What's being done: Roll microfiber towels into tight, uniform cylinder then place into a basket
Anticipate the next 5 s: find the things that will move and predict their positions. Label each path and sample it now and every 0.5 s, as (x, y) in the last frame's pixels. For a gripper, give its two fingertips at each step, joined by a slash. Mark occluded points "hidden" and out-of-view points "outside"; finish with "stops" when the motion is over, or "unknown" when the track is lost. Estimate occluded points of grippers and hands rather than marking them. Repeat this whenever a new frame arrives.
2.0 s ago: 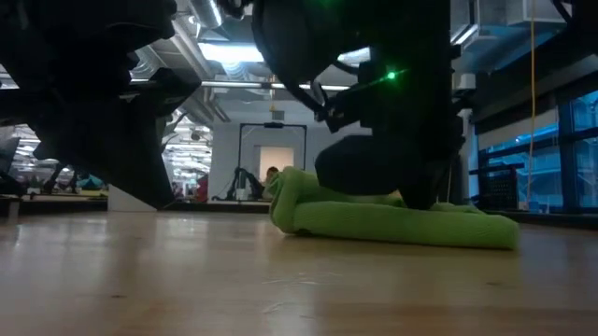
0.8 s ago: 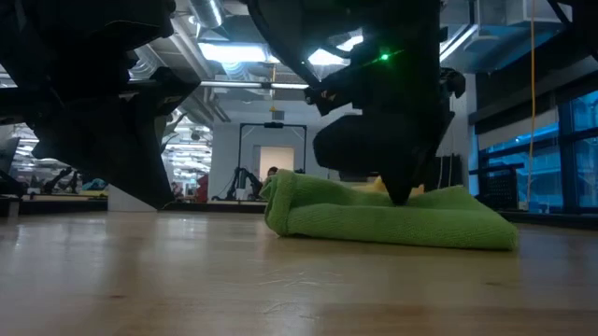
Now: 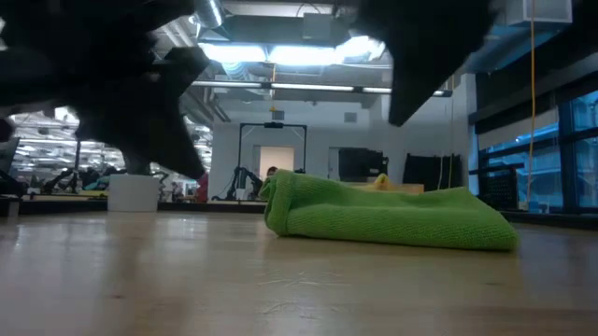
green microfiber towel: (387, 214) (386, 214) (386, 215) (349, 215) (302, 216) (256, 217) stops
robot's left gripper: (196, 177)/(196, 177) (255, 160)/(255, 160) (316, 176)/(316, 176) (297, 217)/(297, 217) (263, 232)/(263, 232) (180, 214)/(180, 214) (121, 178)/(121, 178) (82, 78)/(82, 78) (52, 64)/(46, 62) (56, 67)/(33, 60) (43, 63)/(17, 55)
robot's right gripper: (395, 128)/(404, 115) (432, 114)/(436, 102) (436, 112)/(439, 100) (436, 112)/(439, 100) (434, 112)/(437, 101) (432, 114)/(436, 103) (428, 114)/(432, 104) (424, 133)/(425, 122) (381, 148)/(382, 141) (315, 148)/(304, 142) (305, 234)/(293, 211)

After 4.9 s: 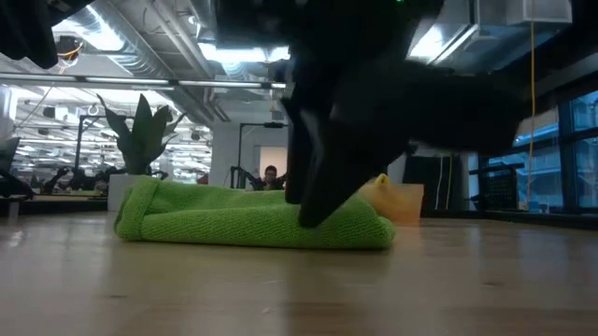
green microfiber towel: (253, 215) (255, 216) (258, 216) (275, 215) (270, 211) (280, 208) (308, 208) (336, 207) (369, 201) (404, 192) (430, 185)
robot's left gripper: (46, 64)/(21, 56) (43, 63)/(16, 55) (43, 62)/(17, 55) (43, 62)/(17, 55) (44, 77)/(4, 71) (100, 212)/(64, 228) (190, 195)/(175, 209) (214, 185)/(200, 198) (217, 171)/(203, 184) (150, 86)/(131, 93) (96, 52)/(70, 55)
robot's right gripper: (308, 226)/(294, 204) (304, 258)/(296, 233) (307, 250)/(307, 248) (345, 250)/(344, 249) (323, 205)/(322, 206) (301, 194)/(301, 195) (308, 187)/(307, 189) (314, 193)/(313, 194) (334, 166)/(334, 167) (370, 155)/(371, 156) (423, 157)/(423, 157)

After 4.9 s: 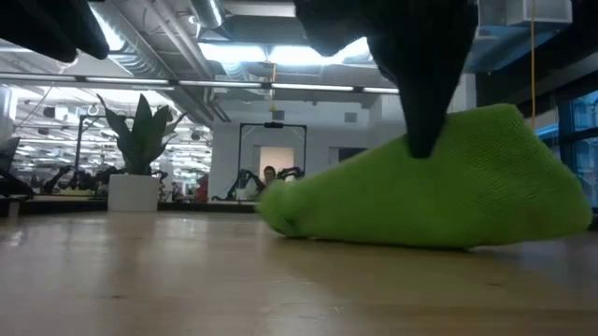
green microfiber towel: (434, 186) (416, 183) (399, 180) (381, 177) (393, 191) (405, 205) (411, 212) (407, 212) (393, 209) (375, 203) (368, 205)
robot's left gripper: (102, 54)/(76, 57) (96, 52)/(69, 55) (101, 52)/(76, 55) (164, 78)/(152, 80) (192, 97)/(183, 101) (192, 104)/(182, 107) (191, 104)/(182, 108) (186, 107)/(176, 111) (179, 108)/(167, 112) (165, 105)/(152, 110) (162, 104)/(148, 108)
robot's right gripper: (420, 156)/(420, 156) (400, 197)/(400, 197) (407, 186)/(405, 186) (431, 128)/(428, 129) (465, 190)/(463, 191) (458, 240)/(457, 241) (465, 230)/(452, 239) (467, 249)/(443, 260) (446, 261)/(445, 262) (403, 222)/(402, 222) (378, 161)/(378, 161)

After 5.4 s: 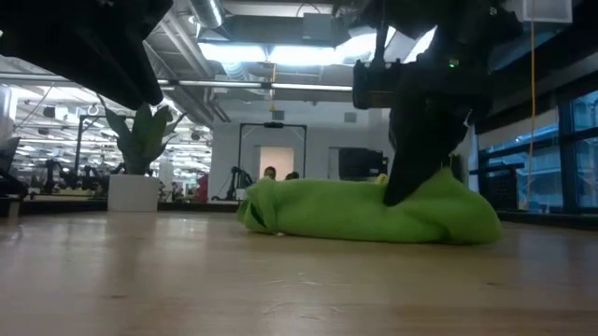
green microfiber towel: (370, 210) (381, 215) (377, 213) (377, 213) (376, 213) (375, 212) (376, 212) (380, 212) (373, 211) (371, 202) (375, 168)
robot's right gripper: (390, 207)/(390, 207) (409, 232)/(407, 234) (405, 211)/(400, 219) (397, 133)/(382, 153) (405, 160)/(376, 176) (414, 227)/(386, 219) (413, 216)/(392, 203) (419, 256)/(404, 236) (415, 260)/(410, 251) (396, 229)/(395, 228) (394, 155)/(394, 153)

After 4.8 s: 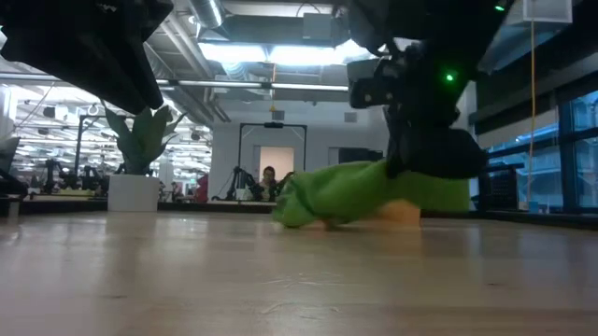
green microfiber towel: (376, 190) (374, 134) (357, 166) (350, 179) (349, 181) (353, 174) stops
robot's left gripper: (156, 106)/(142, 110) (156, 106)/(141, 110) (165, 109)/(151, 114) (161, 115)/(148, 120) (172, 119)/(161, 124) (172, 121)/(160, 126) (165, 130)/(158, 134) (185, 47)/(185, 46) (178, 37)/(178, 37) (144, 58)/(144, 58) (146, 91)/(146, 90)
robot's right gripper: (389, 181)/(388, 179) (389, 119)/(389, 118) (364, 137)/(364, 137) (357, 172)/(357, 171) (352, 184)/(350, 179) (358, 165)/(356, 152) (347, 127)/(349, 120) (361, 81)/(361, 81) (389, 29)/(389, 29) (424, 55)/(423, 55) (447, 105)/(446, 106)

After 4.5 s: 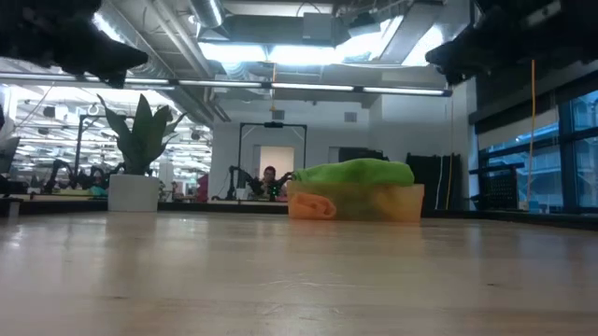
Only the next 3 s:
robot's left gripper: (144, 58)/(144, 58) (146, 91)/(146, 90) stops
robot's right gripper: (424, 55)/(423, 55) (447, 105)/(446, 106) (471, 114)/(470, 115) (460, 130)/(459, 130) stops

